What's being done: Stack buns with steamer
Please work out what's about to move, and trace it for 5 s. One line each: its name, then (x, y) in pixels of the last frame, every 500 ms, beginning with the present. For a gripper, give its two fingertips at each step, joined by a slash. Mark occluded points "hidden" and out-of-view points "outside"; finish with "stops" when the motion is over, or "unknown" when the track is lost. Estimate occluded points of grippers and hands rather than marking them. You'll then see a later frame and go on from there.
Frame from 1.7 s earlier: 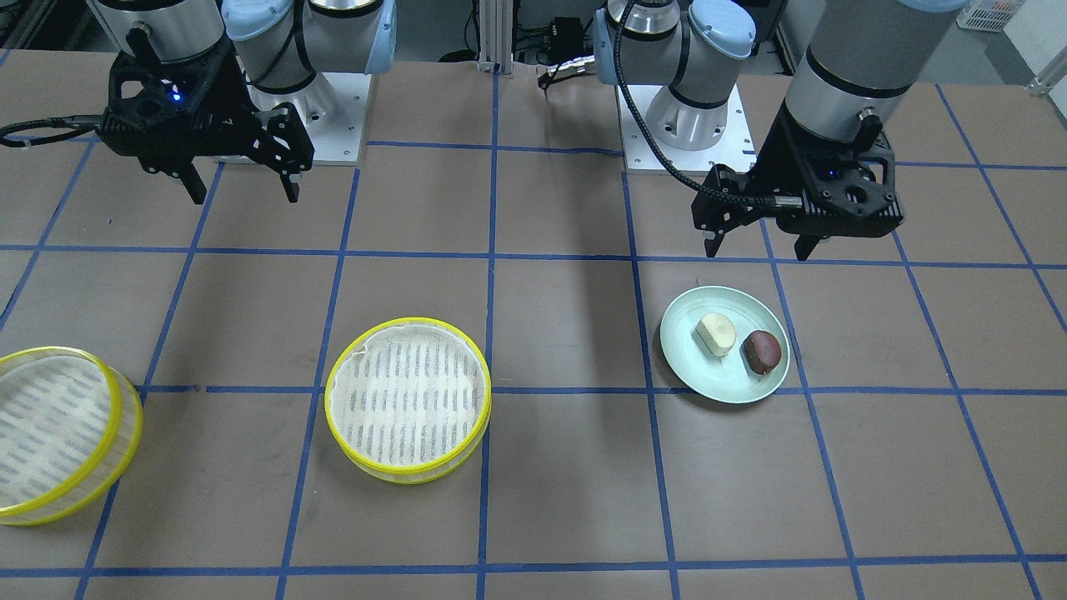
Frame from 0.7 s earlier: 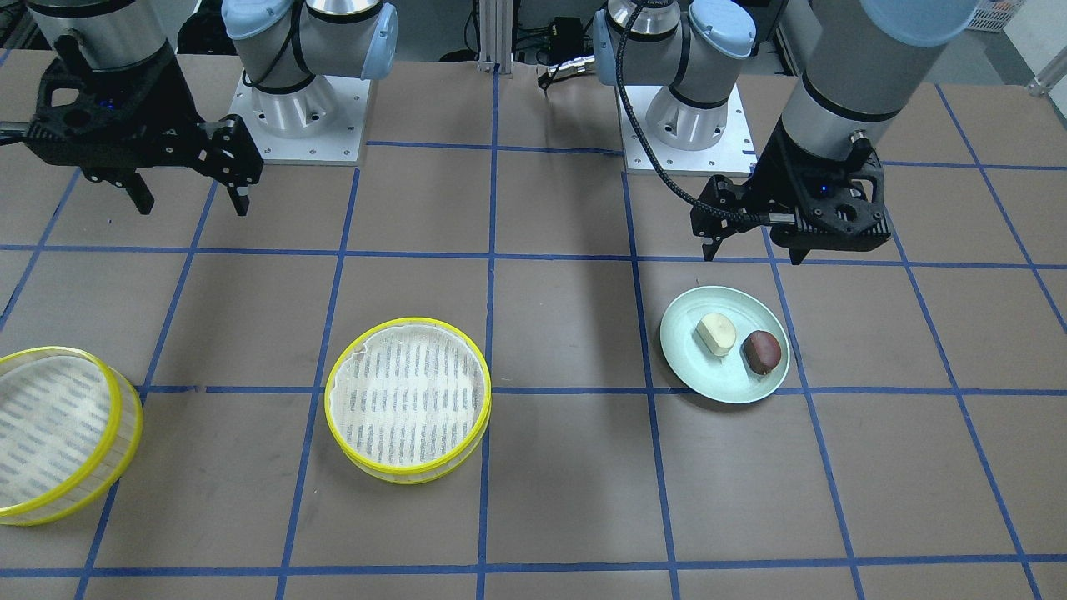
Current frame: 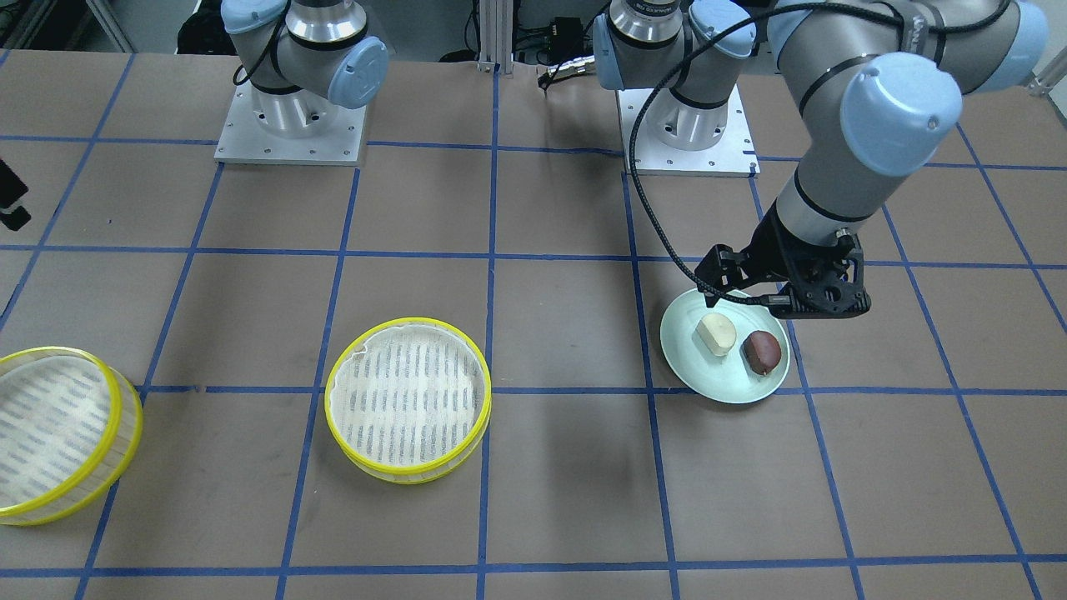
white bun: (717, 333) (717, 333) (717, 333) (717, 333) (717, 333) (700, 339) (680, 345) (656, 352) (547, 365) (493, 369) (467, 368)
yellow steamer tray: (52, 435) (52, 435) (52, 435) (52, 435) (52, 435) (48, 426) (43, 414) (39, 403) (45, 396) stops
robot's left gripper: (779, 297)/(710, 298) (764, 313)/(704, 321) (746, 325)/(692, 340) (736, 325)/(684, 343) (743, 316)/(692, 334) (732, 321)/(699, 333) (718, 336)/(713, 337) (656, 347)/(651, 349) (553, 364)/(549, 366) (478, 368)/(474, 368) (466, 367)/(451, 369)
robot's right gripper: (21, 228)/outside outside outside outside outside outside outside outside outside outside outside

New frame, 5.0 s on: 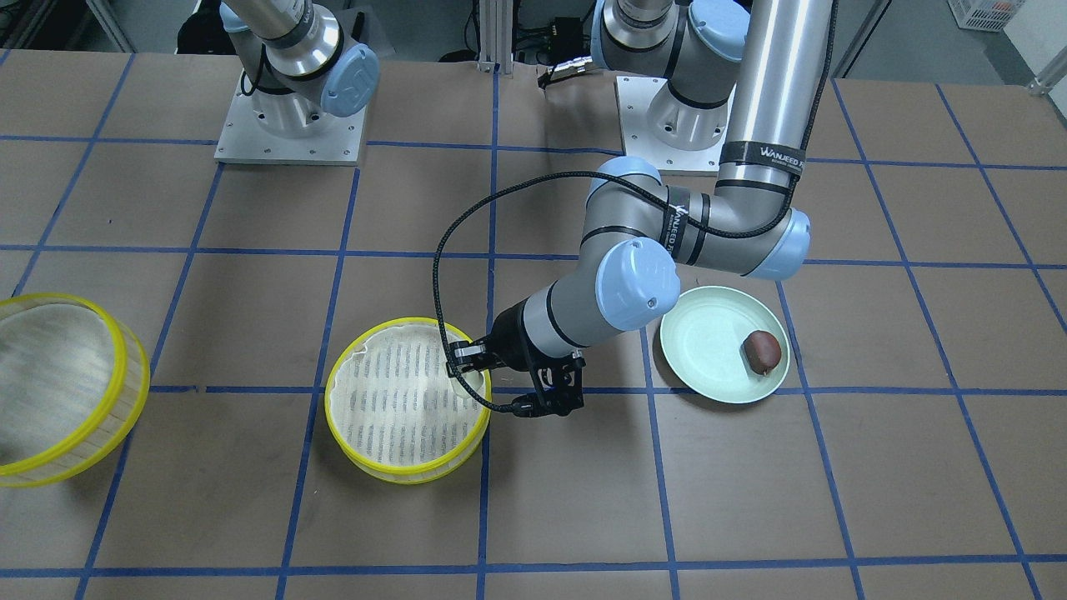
white bun: (467, 368) (430, 378) (393, 387) (356, 396) hidden hidden hidden hidden hidden hidden hidden
brown bun: (762, 352) (762, 352) (762, 352) (762, 352) hidden hidden hidden (762, 352) (759, 353) (739, 363) (677, 363)
yellow steamer tray: (50, 390) (84, 385) (119, 380) (153, 375) (311, 365) (358, 368) (381, 374) (402, 380) stops
robot's left gripper: (466, 367)/(451, 369) (484, 359)/(431, 371) (481, 356)/(427, 370) (537, 375)/(478, 386) (714, 367)/(650, 377) (795, 339)/(733, 346) (795, 333)/(739, 337) (789, 337)/(735, 342) (771, 342)/(745, 345) (753, 354)/(744, 356) (679, 354)/(673, 356)
robot's right gripper: outside outside outside (61, 352)/(54, 350) (234, 342)/(228, 341) (304, 353)/(297, 352) (330, 354)/(324, 352) stops

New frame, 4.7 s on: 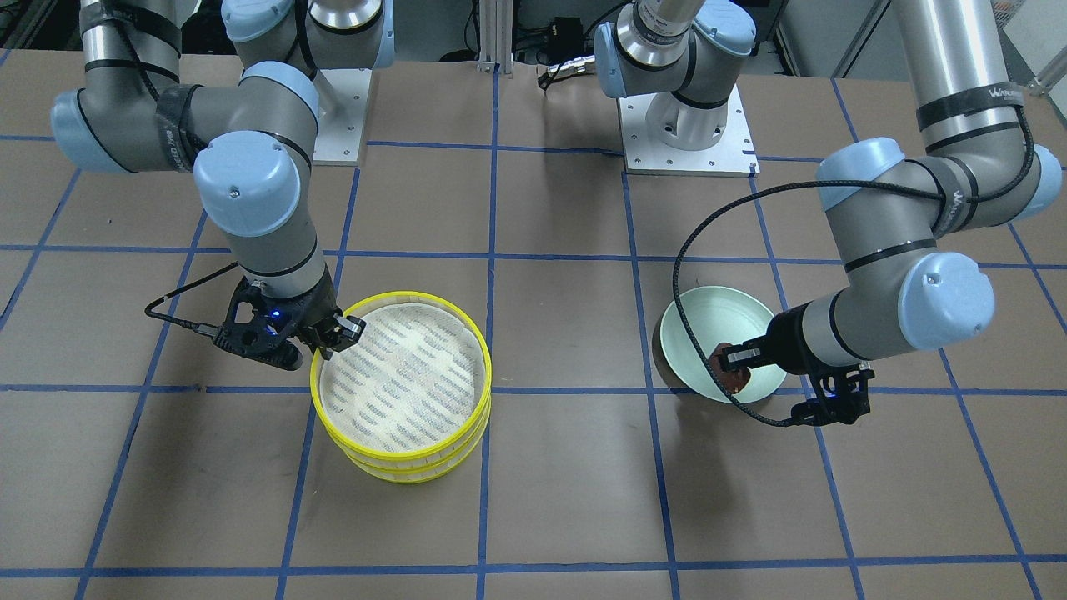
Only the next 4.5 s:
brown bun: (729, 368) (633, 358) (538, 347) (463, 342) (462, 360) (462, 373) stops
robot's left gripper: (731, 358)/(724, 360) (629, 347)/(624, 348) (518, 338)/(513, 339) (456, 331)/(451, 331) (463, 345)/(420, 355) (467, 344)/(415, 358) (520, 358)/(460, 371) (670, 337)/(599, 341) (779, 289)/(703, 293) (798, 251)/(719, 256)
robot's right gripper: (329, 351)/(323, 349) (339, 357)/(302, 346) (262, 351)/(191, 331) (220, 208)/(138, 191) (242, 162)/(157, 148) (256, 181)/(168, 166) (255, 214)/(168, 200) (257, 223)/(170, 208) stops

